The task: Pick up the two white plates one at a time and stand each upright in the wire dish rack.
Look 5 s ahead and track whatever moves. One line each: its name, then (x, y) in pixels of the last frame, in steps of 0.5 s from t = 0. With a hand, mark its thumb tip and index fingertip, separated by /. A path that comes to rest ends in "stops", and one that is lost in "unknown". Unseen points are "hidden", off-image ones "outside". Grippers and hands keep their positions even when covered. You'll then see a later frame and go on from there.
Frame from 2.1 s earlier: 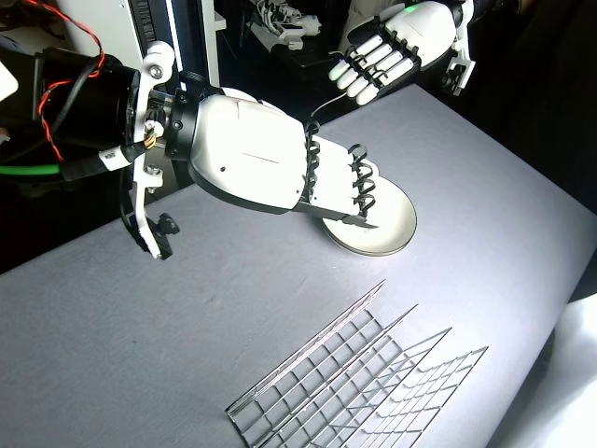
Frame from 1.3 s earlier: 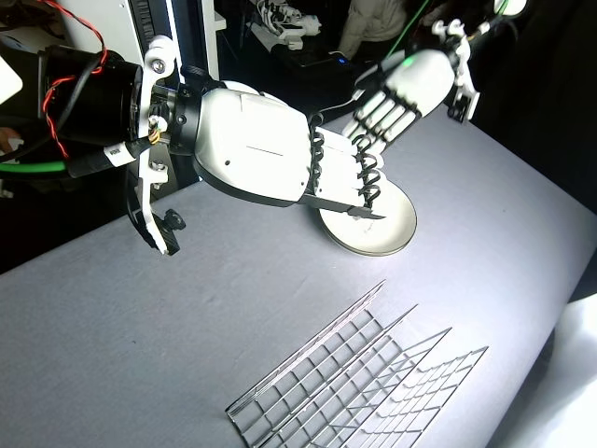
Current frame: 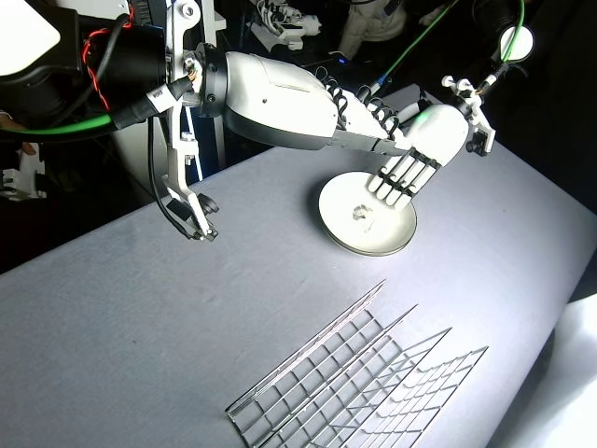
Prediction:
white plate: (368, 213) (368, 213) (366, 214) (352, 221) stops
left robot hand: (315, 107)/(403, 135) (313, 110)/(403, 139) (315, 119)/(398, 149) (306, 133)/(387, 149) (275, 198)/(354, 189) (252, 244)/(339, 203) (272, 248)/(340, 206) (292, 246)/(345, 208) (311, 242)/(348, 210) (319, 237)/(348, 210) (323, 230)/(349, 208)
right robot hand: (375, 129)/(370, 189) (374, 132)/(368, 191) (370, 136)/(364, 194) (354, 154)/(344, 206) (349, 161)/(340, 211) stops

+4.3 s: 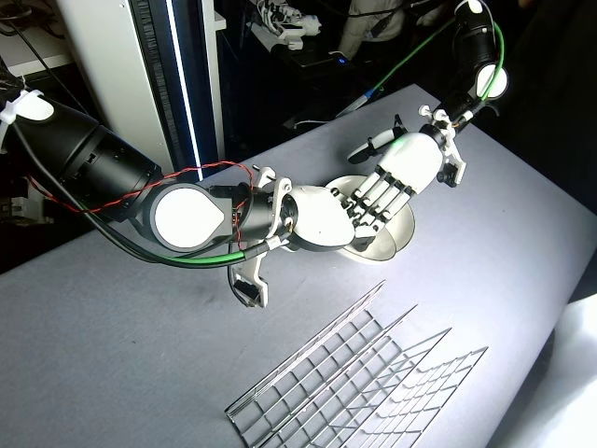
white plate: (350, 222) (349, 221) (347, 219) (350, 215) (360, 203) (383, 188) (405, 177) (412, 191) (411, 230) (400, 295) (386, 341)
left robot hand: (318, 240)/(348, 211) (322, 233)/(349, 209) (324, 227)/(349, 206) (328, 221)/(356, 201) (340, 208)/(373, 184) (364, 182)/(401, 163) (387, 160)/(427, 147) (392, 164)/(437, 153) (390, 200)/(439, 190) (382, 268)/(434, 265) (370, 315)/(422, 319)
right robot hand: (350, 161)/(342, 211) (349, 160)/(342, 210) (349, 159)/(344, 209) (376, 143)/(382, 197) (404, 120)/(420, 176) (413, 104)/(434, 165) (420, 94)/(443, 160) (430, 102)/(450, 170) (423, 108)/(443, 175) (412, 117)/(436, 178) (401, 125)/(424, 182)

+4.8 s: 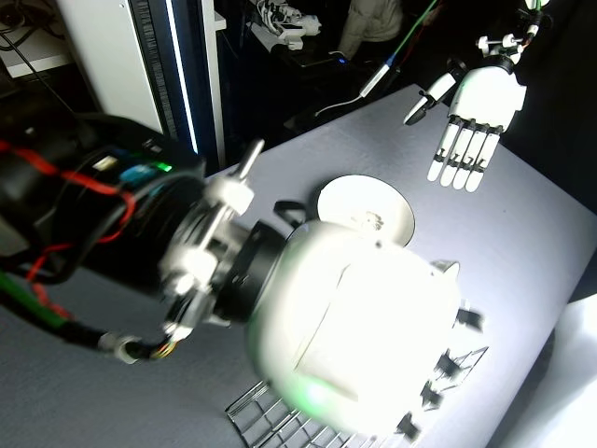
white plate: (394, 334) (375, 352) (356, 369) (345, 385) (362, 392) stops
white plate: (367, 216) (367, 216) (367, 216) (367, 216) (367, 216) (367, 216) (372, 216) (377, 216) stops
wire dish rack: (357, 385) (353, 380) (348, 375) (347, 372) (361, 377) stops
left robot hand: (378, 308)/(431, 310) (358, 326)/(408, 332) (338, 345)/(385, 354) (325, 353)/(379, 372) (341, 322)/(443, 376) (368, 257)/(515, 287) (348, 248)/(470, 255) (328, 240)/(424, 223) (315, 234)/(389, 199) (333, 235)/(393, 206) (343, 234)/(390, 207)
right robot hand: (406, 122)/(431, 179) (393, 130)/(414, 187) (380, 137)/(397, 194) (369, 143)/(383, 200) (368, 144)/(382, 201) stops

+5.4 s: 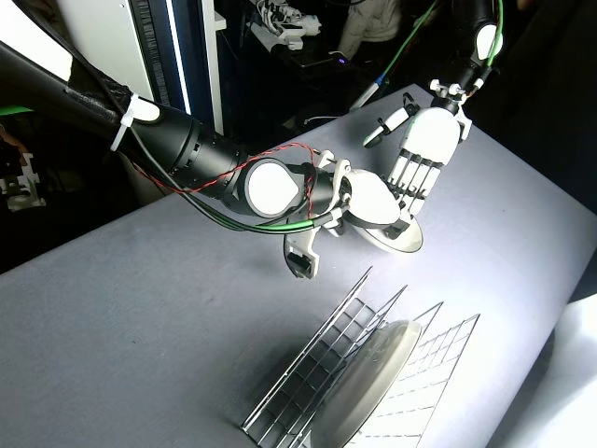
white plate: (381, 216) (382, 214) (379, 215) (371, 205) (373, 186) (385, 179) (385, 206) (373, 252) (356, 294) (346, 311) (345, 323)
left robot hand: (352, 230)/(389, 207) (362, 222)/(386, 202) (361, 221)/(386, 200) (354, 206)/(384, 187) (357, 183)/(393, 165) (368, 164)/(408, 150) (368, 175)/(410, 165) (358, 215)/(404, 209) (343, 259)/(389, 254) (333, 282)/(373, 278) (330, 289)/(387, 282)
right robot hand: (365, 146)/(381, 202) (365, 146)/(382, 202) (375, 138)/(396, 195) (403, 128)/(430, 186) (424, 114)/(458, 171) (420, 107)/(451, 166) (416, 108)/(443, 169) (409, 110)/(435, 171) (407, 111)/(432, 172) stops

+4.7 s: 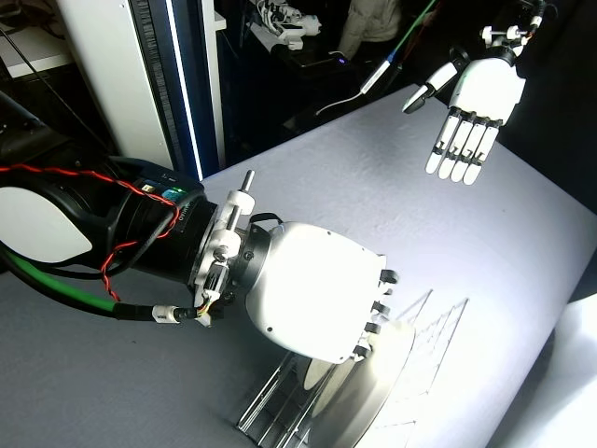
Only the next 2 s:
white plate: (360, 393) (371, 392) (376, 390) stops
white plate: (341, 318) (347, 326) (351, 330) stops
wire dish rack: (354, 372) (366, 374) (372, 375) stops
left robot hand: (328, 291)/(367, 287) (332, 287)/(400, 279) (341, 255)/(435, 246) (344, 195)/(444, 180) (332, 173)/(424, 142)

